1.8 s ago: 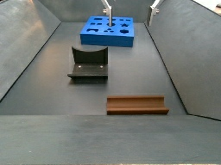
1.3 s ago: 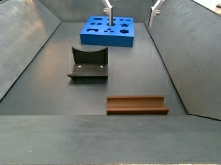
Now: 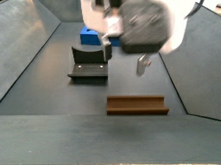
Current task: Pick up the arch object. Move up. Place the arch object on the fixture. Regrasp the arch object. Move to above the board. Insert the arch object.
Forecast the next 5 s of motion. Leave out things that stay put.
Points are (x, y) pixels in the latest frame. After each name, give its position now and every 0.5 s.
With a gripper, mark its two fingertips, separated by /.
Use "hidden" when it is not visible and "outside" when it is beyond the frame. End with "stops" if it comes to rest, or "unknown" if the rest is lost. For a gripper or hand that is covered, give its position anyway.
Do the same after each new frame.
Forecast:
brown arch block: (137, 105) (137, 105) (137, 105) (137, 105) (137, 105) (137, 105) (137, 103) (138, 100) (138, 97) (137, 93) (138, 84)
gripper: (110, 60)/(138, 72) (110, 71)/(129, 89) (118, 79)/(130, 100) (125, 86)/(131, 109) (124, 91)/(129, 115) (113, 91)/(114, 114) (122, 90)/(123, 111) (122, 95)/(123, 105) (122, 94)/(123, 103) (120, 91)/(121, 100) (120, 81)/(121, 90)

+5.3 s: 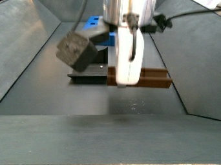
brown arch block: (139, 77) (142, 62) (143, 41) (127, 19) (107, 0) hidden (86, 9) (87, 15) (88, 19) (89, 33) (90, 46)
gripper: (120, 75)/(121, 84) (121, 60)/(122, 69) (123, 40)/(125, 48) (103, 15)/(107, 21) outside outside (76, 18)/(89, 22) (80, 21)/(95, 21) (81, 22)/(95, 21) (84, 43)/(96, 42) (84, 62)/(95, 61)

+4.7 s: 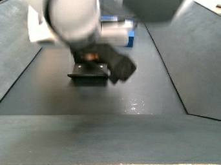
brown arch block: (90, 41) (90, 50) (90, 52) stops
gripper: (84, 50)/(96, 50) (83, 65)/(95, 65) (76, 64)/(101, 63) (72, 48)/(99, 48) (68, 26)/(97, 25) outside outside outside outside outside outside

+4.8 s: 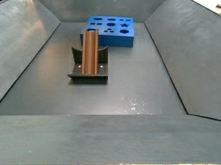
brown arch block: (90, 52) (90, 52) (90, 52) (90, 52) (91, 48) (93, 33) (96, 18) (98, 6) hidden hidden hidden
gripper: outside outside (75, 13)/(103, 11) (77, 31)/(102, 29) (85, 41)/(96, 40) (88, 22)/(100, 22) outside/(103, 1) outside outside outside outside

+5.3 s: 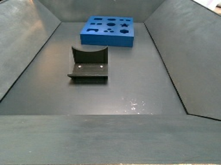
brown arch block: hidden hidden (104, 0) (99, 2) (93, 5) (92, 8) (92, 11) (91, 12) (91, 13) (93, 16) (95, 22)
gripper: outside outside outside outside outside outside outside outside outside (87, 2)/(96, 3) (90, 12)/(99, 13)

